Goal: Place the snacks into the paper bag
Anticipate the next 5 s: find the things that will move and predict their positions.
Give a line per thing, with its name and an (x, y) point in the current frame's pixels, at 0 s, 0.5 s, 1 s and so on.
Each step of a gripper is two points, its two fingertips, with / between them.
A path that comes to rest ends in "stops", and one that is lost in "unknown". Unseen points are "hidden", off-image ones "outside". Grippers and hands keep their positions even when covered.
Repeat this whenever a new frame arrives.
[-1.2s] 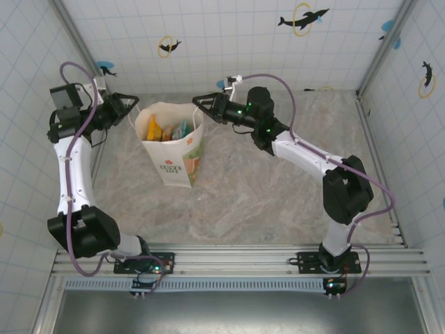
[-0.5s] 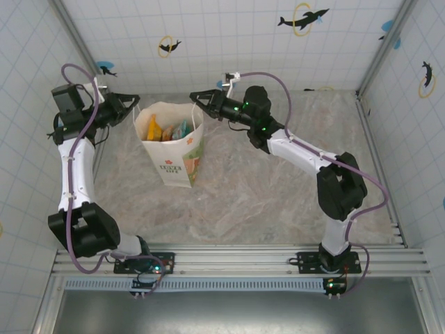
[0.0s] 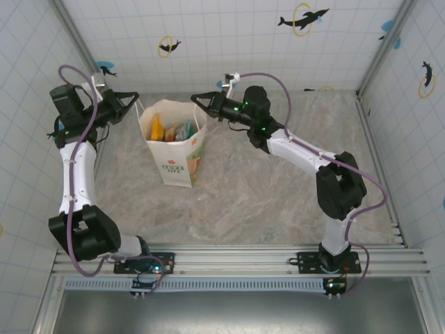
white paper bag with handles: (175, 142) (205, 131) (245, 130) (236, 145) (230, 148) stops
yellow snack packet: (157, 132) (186, 125) (224, 126) (216, 136) (210, 140) stops
orange snack packet: (171, 136) (200, 128) (238, 129) (229, 141) (223, 145) stops
teal snack packet: (184, 135) (214, 125) (253, 122) (244, 138) (238, 141) stops
robot's left gripper: (138, 95)/(138, 94) (159, 88)/(159, 88) (205, 92)/(205, 92) (216, 102)/(216, 102) (202, 105)/(210, 101) (128, 102)/(149, 92) (116, 161)/(139, 151) (119, 186)/(141, 175) (124, 174)/(147, 166) (122, 177)/(145, 168) (122, 177)/(145, 169)
robot's right gripper: (193, 96)/(193, 96) (215, 87)/(215, 87) (268, 75)/(268, 75) (270, 108)/(270, 108) (271, 99)/(273, 106) (308, 95)/(315, 109) (308, 156)/(325, 166) (311, 176)/(331, 183) (311, 167)/(333, 171) (306, 172)/(329, 174) (307, 172)/(330, 174)

